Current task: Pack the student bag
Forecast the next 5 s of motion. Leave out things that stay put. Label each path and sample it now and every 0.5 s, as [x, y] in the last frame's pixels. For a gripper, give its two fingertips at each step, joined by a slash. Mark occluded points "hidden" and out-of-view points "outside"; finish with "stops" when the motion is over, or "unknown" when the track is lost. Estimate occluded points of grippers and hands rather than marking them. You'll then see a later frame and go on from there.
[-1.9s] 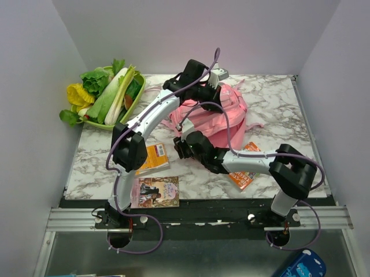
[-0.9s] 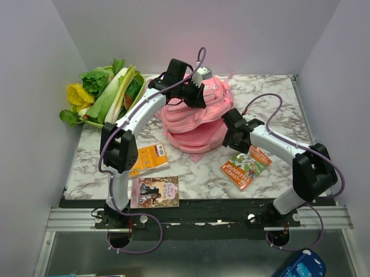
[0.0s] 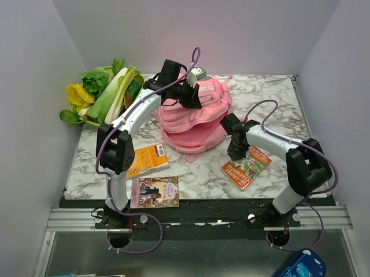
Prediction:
orange Treehouse book: [247, 166] [245, 166] [224, 151] [219, 170] [219, 170] [219, 170] [219, 170] [221, 173] [223, 175] [225, 173] [224, 173]
robot's right gripper: [234, 158]/[235, 159] [234, 157]/[234, 157] [216, 133]/[216, 133] [205, 125]/[205, 125] [226, 159]/[244, 157] [207, 167]/[211, 152] [205, 172]/[204, 159] [205, 171]/[205, 166] [208, 166]/[208, 166] [230, 153]/[231, 153] [229, 147]/[239, 145]

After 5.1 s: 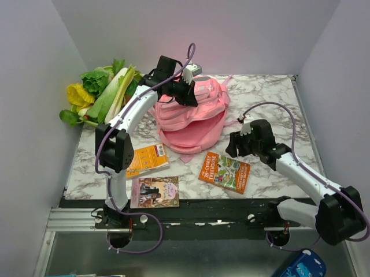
orange Treehouse book: [224, 173] [219, 174] [215, 176] [213, 179] [212, 167] [210, 145] [209, 129] [205, 118] [199, 113] stops
robot's left gripper: [197, 104]/[197, 104] [196, 104]/[196, 104] [194, 102]/[194, 102] [193, 101]/[193, 101] [193, 102]/[193, 102] [196, 103]/[196, 103] [208, 105]/[208, 105] [207, 103]/[207, 103] [201, 96]/[201, 96] stops
robot's right gripper: [226, 150]/[236, 147] [216, 159]/[228, 154] [217, 162]/[220, 161] [220, 166]/[220, 166] [218, 161]/[218, 161] [222, 137]/[222, 137] [228, 122]/[228, 122] [211, 111]/[211, 111] [205, 116]/[215, 124] [163, 167]/[176, 160] [157, 172]/[164, 155]

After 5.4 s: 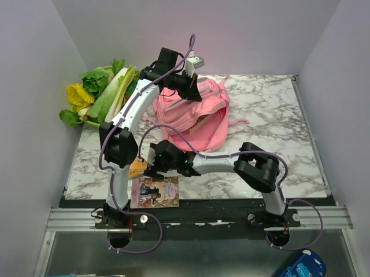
yellow-orange book with barcode: [147, 160] [146, 156] [153, 155] [157, 150] [188, 151] [198, 136] [196, 123] [194, 117] stops
robot's right gripper: [150, 174]/[154, 157] [148, 172]/[149, 161] [155, 164]/[155, 164] [165, 150]/[165, 150] [191, 148]/[191, 148] [205, 133]/[205, 133] [193, 124]/[193, 124] [182, 122]/[185, 113] [177, 135]/[187, 115] [173, 190]/[176, 172] [172, 192]/[175, 176]

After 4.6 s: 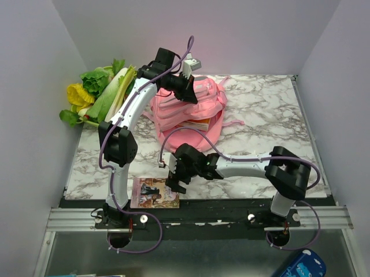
brown and pink illustrated book: [156, 193] [154, 193] [156, 191] [162, 187] [172, 181] [172, 181] [173, 179] [175, 178] [184, 179] [190, 178] [189, 184]
robot's right gripper: [172, 190]/[174, 173] [171, 191]/[174, 177] [170, 180]/[170, 180] [186, 171]/[186, 171] [183, 173]/[185, 169] [173, 197]/[176, 186] [170, 196]/[173, 185] [178, 188]/[178, 188] [187, 174]/[187, 174] [191, 162]/[191, 162] [194, 147]/[195, 144]

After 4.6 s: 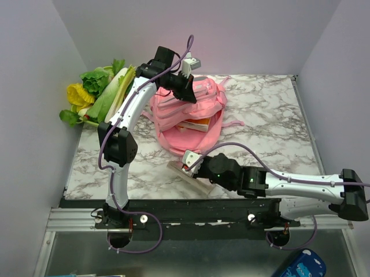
brown and pink illustrated book: [191, 178] [189, 184] [188, 188] [188, 187] [189, 184] [189, 179] [190, 178] [190, 177] [191, 176] [193, 173] [196, 167]
robot's right gripper: [191, 157]/[191, 157] [190, 158]/[195, 146] [188, 198]/[193, 177] [187, 209]/[190, 190] [192, 195]/[192, 195] [196, 193]/[199, 182] [193, 199]/[197, 183] [190, 195]/[194, 181] [185, 193]/[189, 178] [186, 183]/[186, 183] [195, 166]/[195, 166]

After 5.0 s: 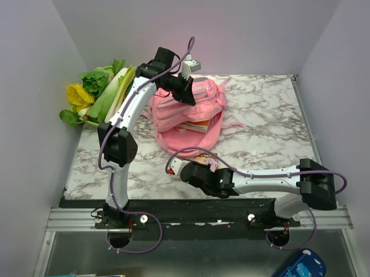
brown and pink illustrated book: [196, 167] [196, 167] [196, 167] [197, 166] [207, 163] [225, 158] [225, 157] [220, 155] [210, 151] [205, 147] [205, 147]
robot's left gripper: [195, 103]/[195, 103] [195, 103]/[195, 103] [195, 103]/[195, 103] [195, 102]/[195, 102] [194, 103]/[194, 103] [193, 103]/[193, 103] [193, 104]/[193, 104] [193, 104]/[193, 104] [193, 115]/[193, 115] [194, 116]/[194, 116] [194, 113]/[194, 113]
robot's right gripper: [195, 165]/[195, 165] [193, 173]/[204, 158] [191, 176]/[203, 173] [186, 178]/[193, 177] [204, 169]/[212, 171] [229, 156]/[240, 160] [235, 155]/[248, 161] [228, 153]/[234, 157] [221, 151]/[223, 152] [214, 145]/[218, 150] [212, 148]/[212, 148]

